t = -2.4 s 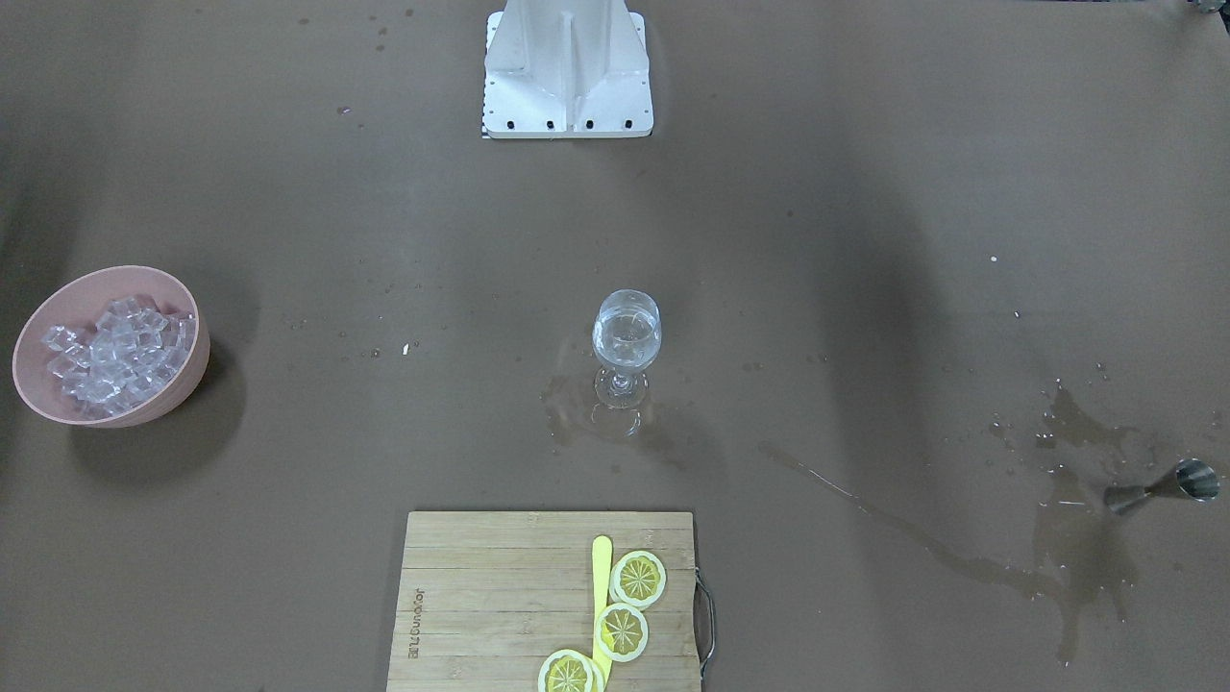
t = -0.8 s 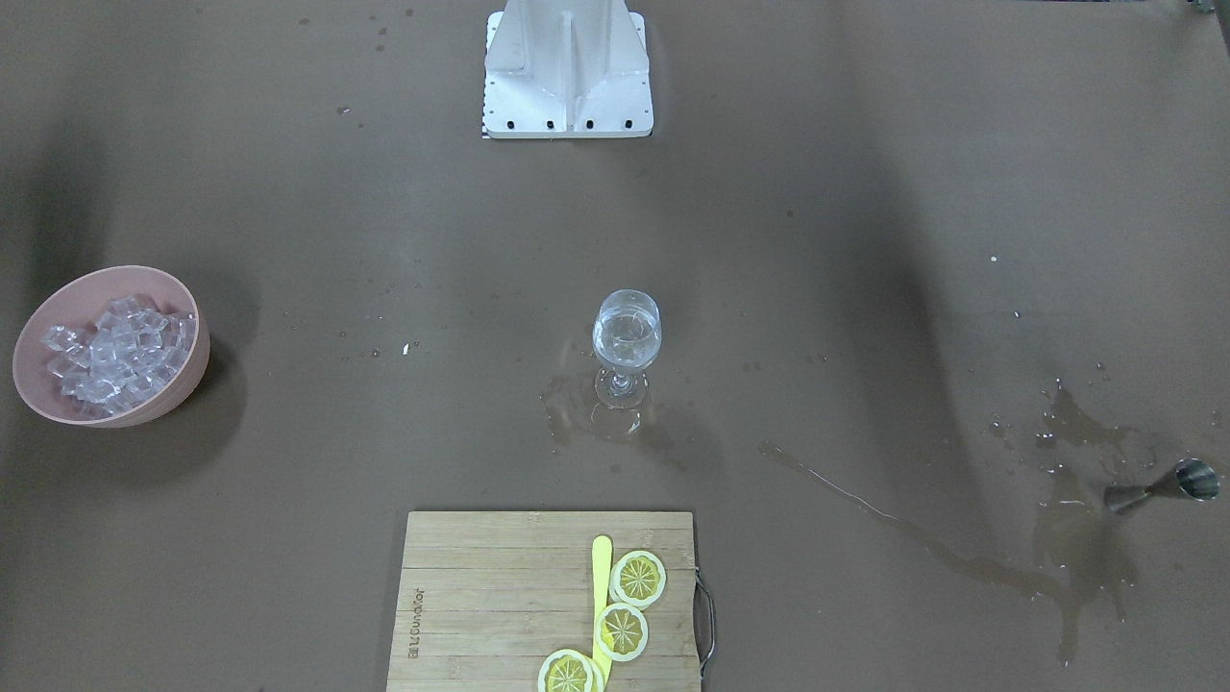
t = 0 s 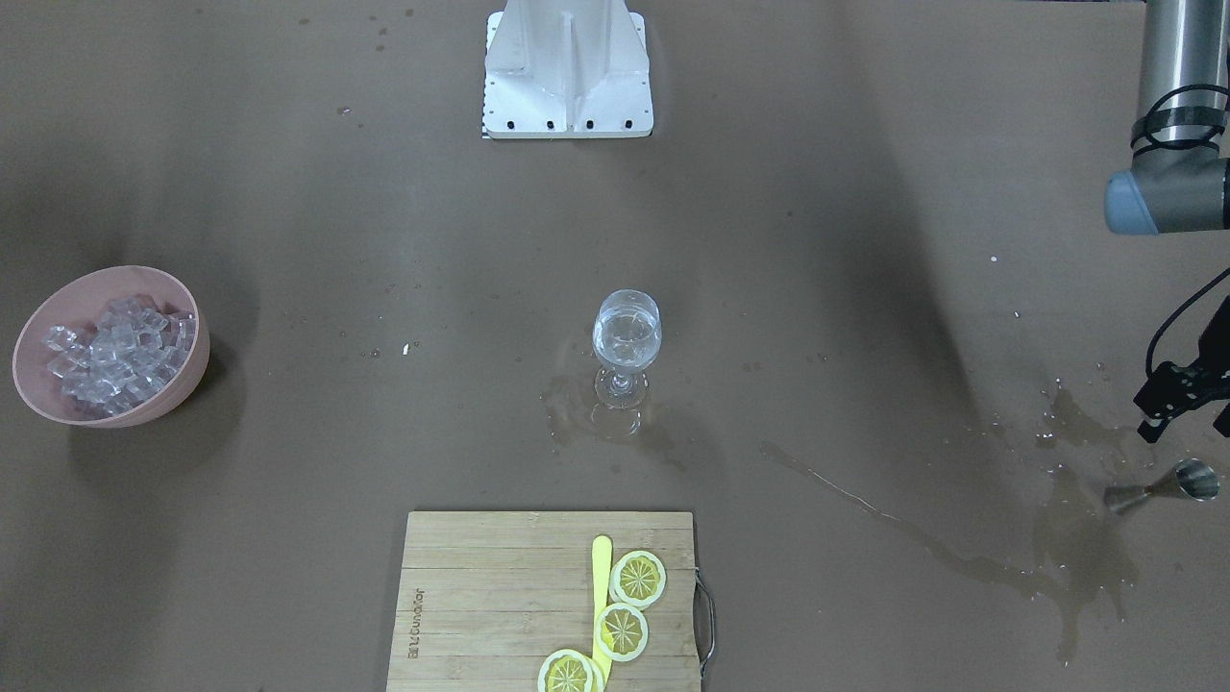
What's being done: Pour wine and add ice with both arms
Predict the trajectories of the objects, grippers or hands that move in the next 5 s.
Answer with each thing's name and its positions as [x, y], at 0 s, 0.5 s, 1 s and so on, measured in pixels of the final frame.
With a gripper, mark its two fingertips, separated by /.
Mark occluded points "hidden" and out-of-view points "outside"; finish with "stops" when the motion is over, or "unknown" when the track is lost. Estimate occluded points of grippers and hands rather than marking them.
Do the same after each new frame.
robot's left gripper: [1219, 433]/[1148, 438] [1216, 456]/[1146, 463] [1207, 468]/[1137, 475] [1201, 469]/[1132, 476] [1172, 477]/[1106, 483] [1165, 479]/[1104, 485] [1178, 482]/[1122, 488] [1178, 486]/[1134, 492] [1176, 489]/[1136, 493] stops
robot's right gripper: outside [43, 339]/outside [68, 364]/outside [96, 382]/[27, 353] [99, 380]/[33, 352] [114, 376]/[51, 349] [115, 373]/[53, 346] [135, 366]/[77, 340] [146, 364]/[90, 339] [145, 359]/[94, 337] [137, 351]/[89, 330]

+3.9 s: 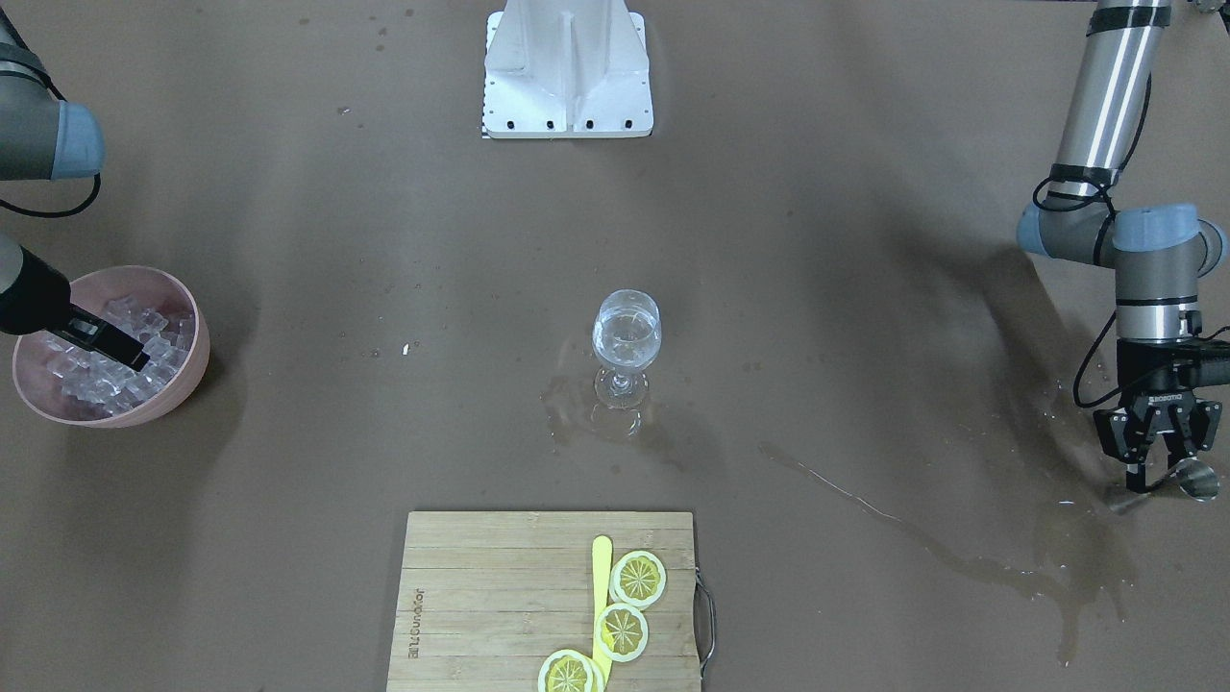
steel jigger: [1165, 486] [1165, 486] [1165, 486] [1165, 486] [1166, 488] [1170, 490] [1176, 494] [1196, 506] [1218, 520] [1215, 495] [1197, 448]
clear ice cube: [135, 348] [135, 348] [135, 348] [135, 348] [135, 348] [135, 348] [135, 348] [124, 347] [112, 346] [91, 342] [64, 335]
robot's left gripper: [1176, 488]/[1136, 493] [1175, 492]/[1133, 496] [1173, 494]/[1133, 499] [1178, 498]/[1141, 503] [1178, 508]/[1147, 512] [1176, 514]/[1153, 517] [1176, 515]/[1159, 517] [1184, 517]/[1169, 519] outside outside outside
robot's right gripper: [146, 364]/[89, 339] [146, 361]/[94, 338] [138, 352]/[90, 330] [136, 350]/[89, 329] [136, 348]/[95, 330] [138, 346]/[104, 331] [138, 344]/[111, 332] [145, 341]/[117, 330] [129, 341]/[101, 330] [103, 333]/[76, 322] [89, 326]/[59, 318]

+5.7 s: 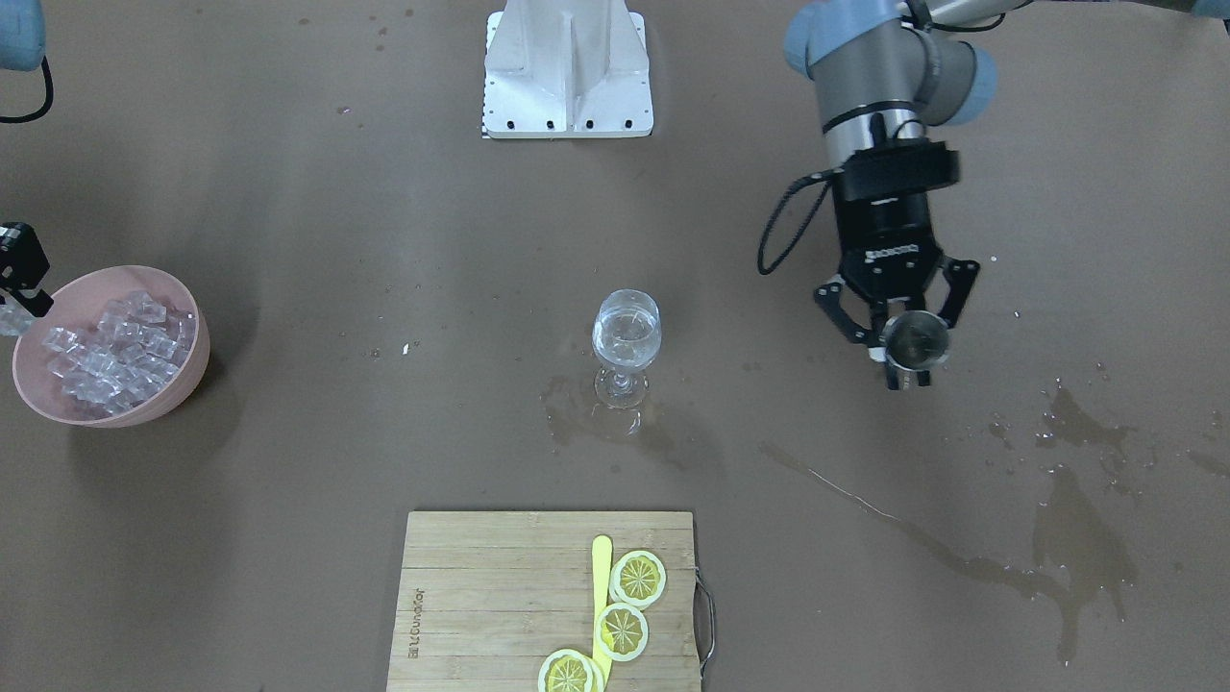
steel jigger: [913, 344] [775, 299] [715, 280] [706, 279] [699, 279] [692, 280] [687, 281] [691, 282] stops
robot's left gripper: [929, 389]/[904, 393] [761, 331]/[740, 333] [739, 315]/[720, 318] [730, 312]/[712, 315] [724, 307]/[707, 312] [718, 305]/[702, 310] [714, 307]/[699, 313] [726, 305]/[713, 311] [722, 303]/[710, 310] [729, 303]/[718, 311] [735, 299]/[726, 307]
robot's right gripper: [46, 313]/[5, 311] [27, 308]/outside [25, 304]/outside [20, 304]/outside [13, 307]/outside [5, 307]/outside outside outside outside stops

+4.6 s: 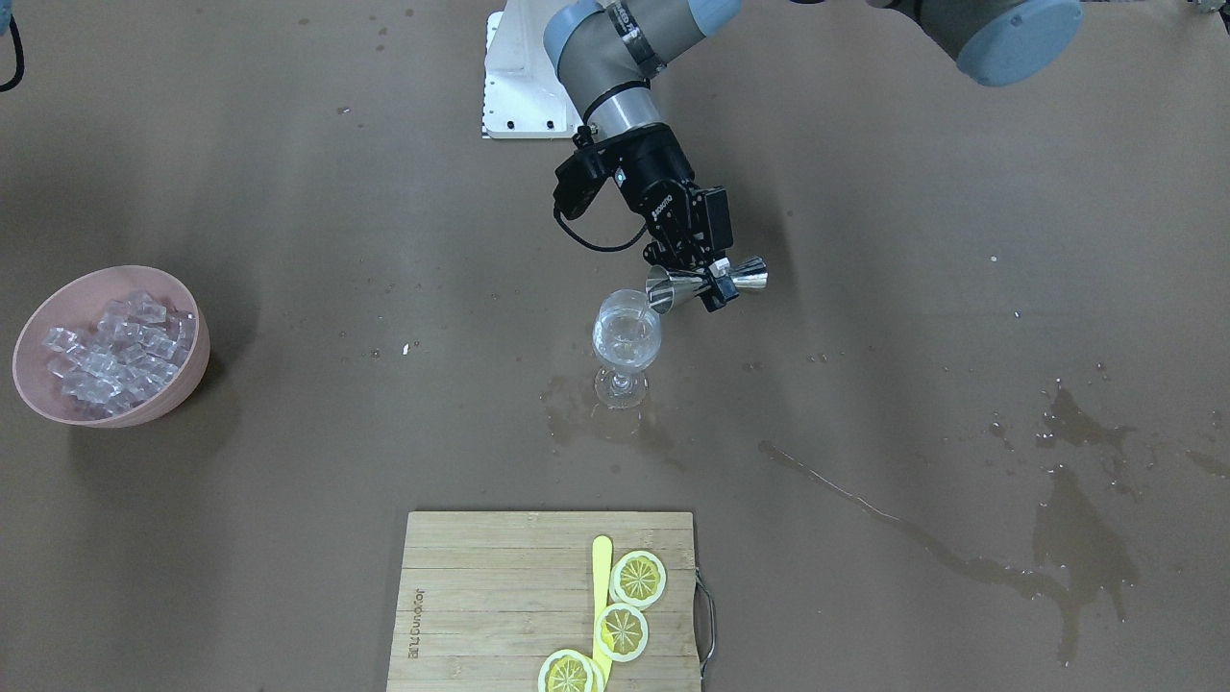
steel jigger: [705, 284] [698, 276] [692, 268] [704, 255] [750, 250] [930, 349] [1026, 408] [1086, 450] [1137, 480] [1154, 460] [1167, 446]
clear ice cube: hidden hidden hidden hidden hidden [113, 244] [171, 251] [254, 260] [338, 270] [429, 285] [512, 311]
robot's left gripper: [731, 303]/[721, 310] [737, 298]/[727, 306] [732, 291]/[723, 299] [716, 267]/[703, 276] [777, 277]/[757, 282] [942, 365]/[918, 368] [1059, 433]/[1034, 434] [1094, 487]/[1073, 487] [1121, 498]/[1101, 497] [1138, 483]/[1119, 481] [1160, 464]/[1141, 462]
robot's right gripper: outside outside outside outside outside [100, 247]/[49, 250] [225, 238]/[177, 241] [302, 245]/[255, 249] [371, 265]/[323, 270] [456, 275]/[408, 282] [552, 311]/[504, 320]

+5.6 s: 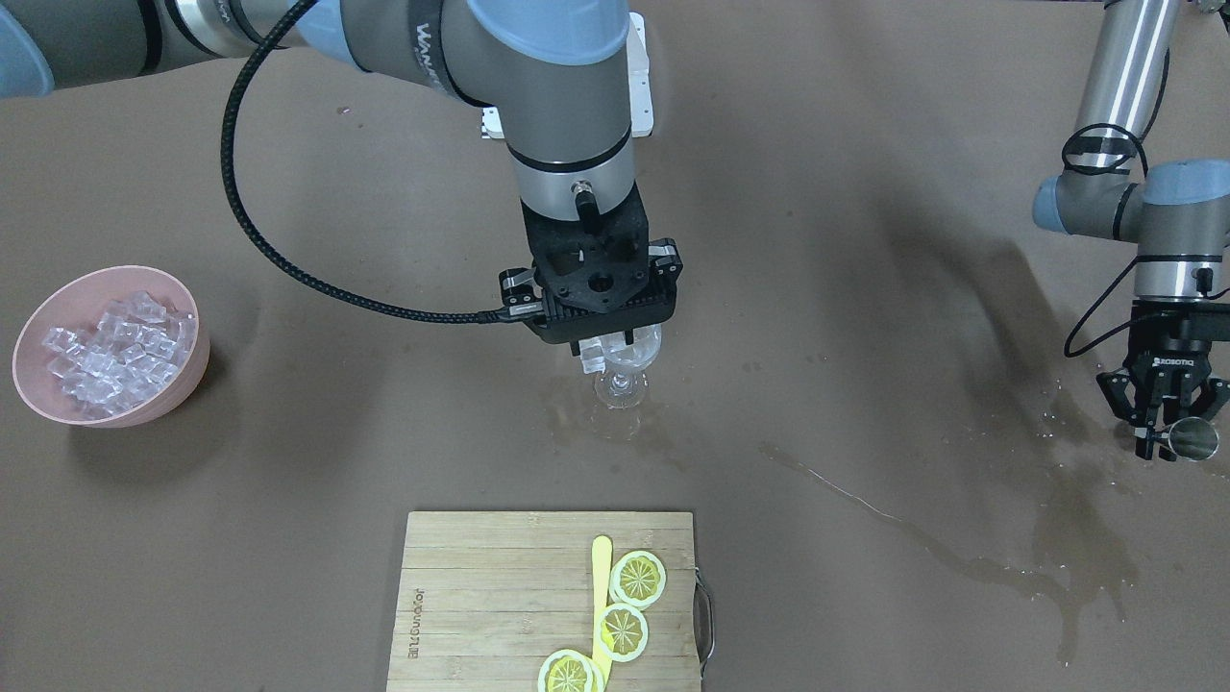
steel jigger: [1176, 436] [1161, 437] [1146, 438] [1131, 435] [1124, 428] [1116, 446] [1109, 471] [1101, 494] stops
clear ice cube: [600, 354] [617, 332] [628, 313] [628, 303] [628, 297] [628, 307] [627, 320] [627, 333] stops
robot's left gripper: [1164, 461]/[1145, 460] [1150, 461]/[1132, 460] [1133, 459]/[1115, 458] [1119, 457]/[1101, 456] [1115, 452]/[1096, 449] [1121, 443]/[1090, 439] [1125, 442]/[1088, 437] [1142, 443]/[1100, 436] outside/[1186, 428] outside outside
robot's right gripper: [624, 344]/[578, 353] [650, 320]/[607, 328] [655, 308]/[614, 314] [651, 300]/[610, 306] [651, 296]/[611, 302] [654, 294]/[608, 301] [661, 291]/[602, 299] [656, 290]/[570, 302] [542, 327]/[447, 336] [376, 361]/[273, 367] [190, 365]/[83, 368]

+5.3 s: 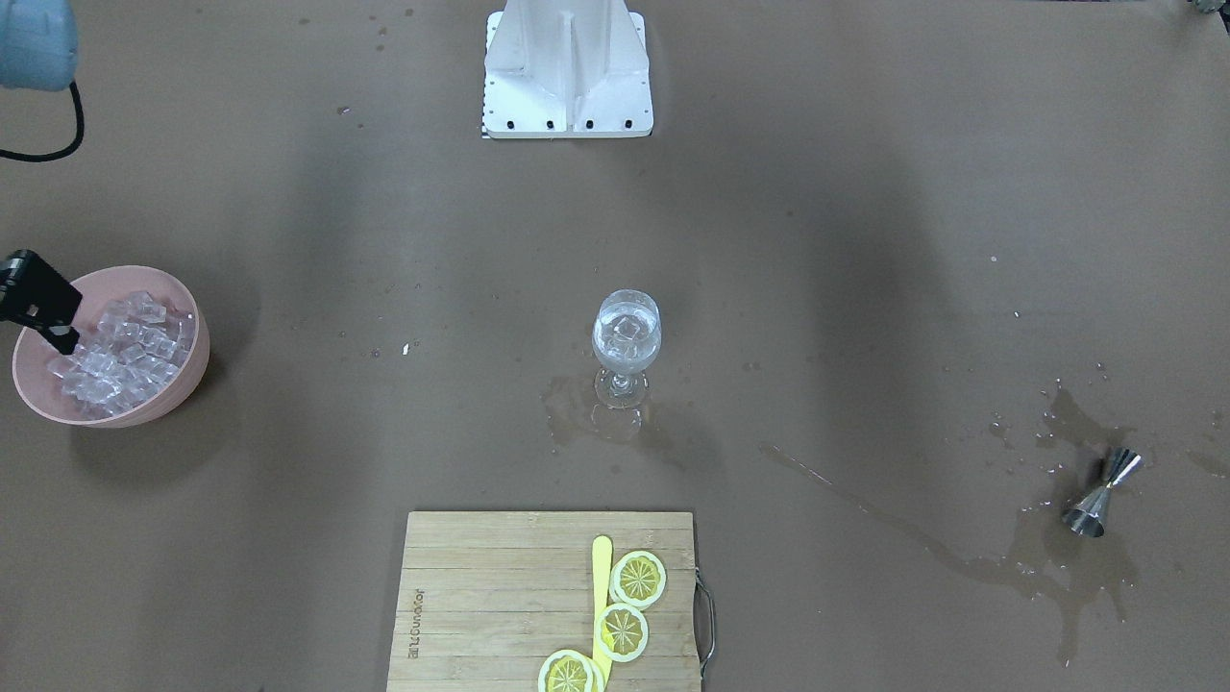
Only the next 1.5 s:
robot's right gripper: [74, 349]/outside outside outside outside

